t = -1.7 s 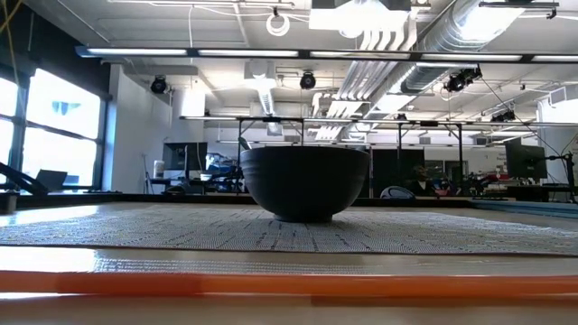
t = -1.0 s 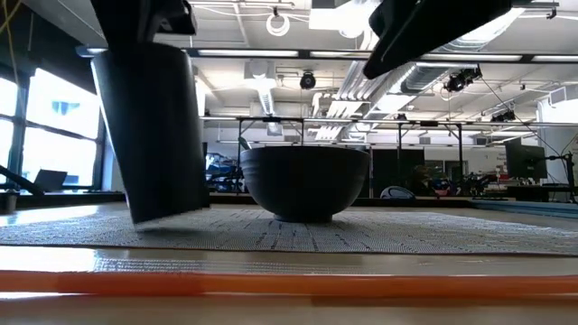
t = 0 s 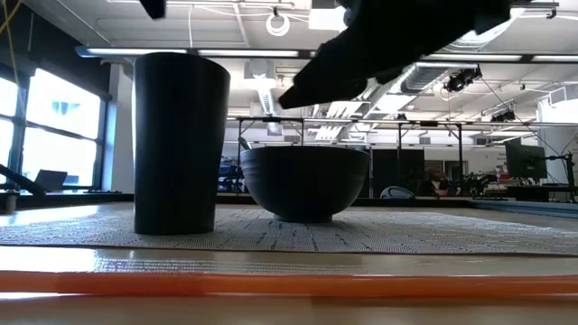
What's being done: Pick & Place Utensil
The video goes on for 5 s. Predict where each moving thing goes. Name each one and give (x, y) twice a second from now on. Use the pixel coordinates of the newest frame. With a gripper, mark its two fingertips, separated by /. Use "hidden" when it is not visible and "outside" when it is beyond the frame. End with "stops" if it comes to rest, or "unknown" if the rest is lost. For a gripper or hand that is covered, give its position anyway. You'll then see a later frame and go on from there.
black cup: (179, 143) (179, 143) (176, 142) (202, 142) (204, 131) (202, 118) (322, 27) (410, 116) (414, 154) (412, 171) (408, 172)
robot's left gripper: (160, 22)/(145, 4) (86, 5)/outside (112, 115)/(108, 120) (172, 136)/(174, 142) (132, 124)/(131, 132) (106, 86)/(107, 90) (106, 88)/(106, 91) (128, 92)/(133, 94) (164, 103)/(169, 105) (164, 133)/(169, 137) (157, 144)/(162, 147)
robot's right gripper: (294, 83)/(280, 101) (235, 98)/(233, 121) (188, 100)/(193, 125) (182, 90)/(191, 116) (185, 98)/(194, 123) (187, 69)/(195, 100) outside/(314, 11) (393, 96)/(408, 98) (399, 143)/(414, 145) (393, 155)/(408, 155) (394, 159)/(409, 160)

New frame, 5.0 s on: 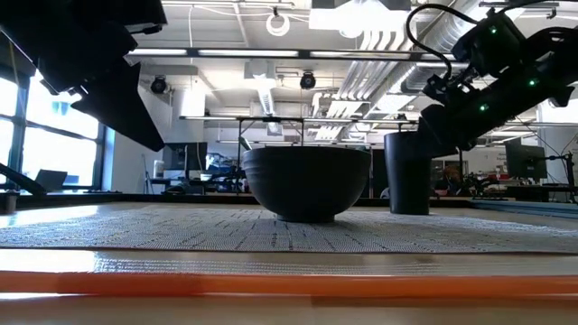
orange straw: (289, 284) (289, 284) (289, 284) (289, 284) (289, 284) (289, 278) (324, 189) (376, 62) (394, 35) (395, 51) (414, 60)
robot's left gripper: (157, 144)/(162, 147) (157, 144)/(162, 148) (161, 144)/(166, 146) (183, 121)/(192, 122) (201, 118)/(211, 121) (213, 128)/(224, 134) (219, 120)/(229, 126) (212, 99)/(222, 104) (199, 78)/(208, 80) (193, 85)/(201, 84) (178, 80)/(186, 76)
robot's right gripper: (394, 159)/(409, 160) (422, 172)/(434, 167) (470, 115)/(462, 129) (518, 119)/(437, 148) outside/(445, 236) (535, 281)/(498, 274) (576, 255)/(576, 255) (484, 55)/(484, 55) (440, 28)/(440, 28) (437, 32)/(437, 32) (461, 22)/(461, 22)

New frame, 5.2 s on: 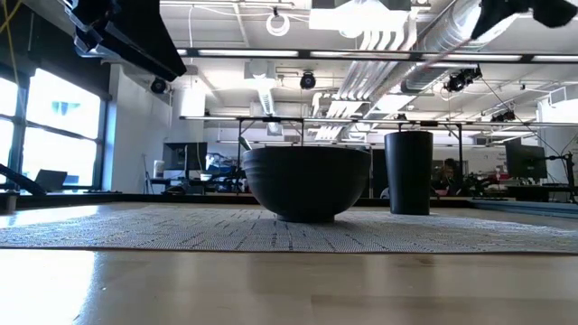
orange straw: (425, 64) (449, 112) (431, 124) (430, 131) stops
robot's left gripper: (177, 78)/(185, 73) (179, 76)/(188, 71) (179, 76)/(188, 71) (181, 74)/(190, 69) (226, 24)/(235, 13) (268, 41)/(276, 31) (244, 69)/(249, 62) (204, 79)/(206, 72) (196, 85)/(200, 77) (196, 86)/(199, 79) (175, 74)/(173, 72)
robot's right gripper: (473, 36)/(473, 36) (493, 79)/(493, 79) (469, 73)/(464, 70) (435, 55)/(431, 46) outside outside outside (516, 1)/(516, 1) (489, 47)/(489, 47) (485, 65)/(484, 66) (485, 65)/(484, 65)

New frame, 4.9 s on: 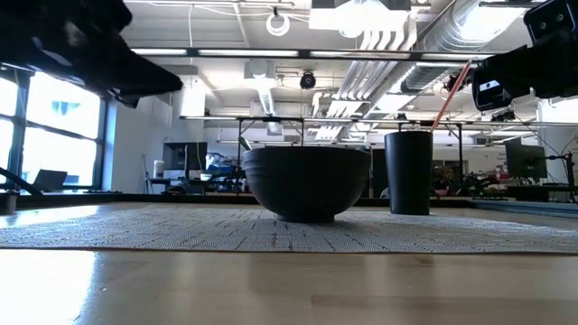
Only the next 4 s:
robot's left gripper: (184, 88)/(182, 84) (130, 45)/(130, 45) (138, 73)/(138, 73) (144, 74)/(144, 74) (143, 82)/(143, 82) (143, 82)/(143, 82) (133, 75)/(133, 75) (125, 71)/(125, 71) (127, 74)/(127, 74)

